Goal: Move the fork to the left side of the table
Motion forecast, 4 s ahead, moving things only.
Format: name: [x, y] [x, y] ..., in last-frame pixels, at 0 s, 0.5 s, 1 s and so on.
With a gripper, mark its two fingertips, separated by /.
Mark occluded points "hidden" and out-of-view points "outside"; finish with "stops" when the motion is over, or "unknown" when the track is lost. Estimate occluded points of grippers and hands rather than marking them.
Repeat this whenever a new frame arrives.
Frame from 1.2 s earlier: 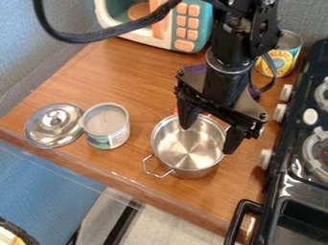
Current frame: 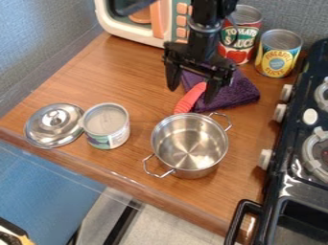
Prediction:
fork with red handle: [200, 89] [199, 88] [197, 88] [195, 87] [172, 71] [132, 63] [103, 68] [101, 72] [103, 72]
black robot gripper: [172, 91]/[207, 103] [171, 97]/[201, 106] [174, 99]/[195, 107] [176, 101]/[193, 108] [155, 82]/[172, 87] [115, 73]/[131, 78] [83, 77]/[98, 82] [81, 79]/[96, 84] [79, 60]/[107, 69]

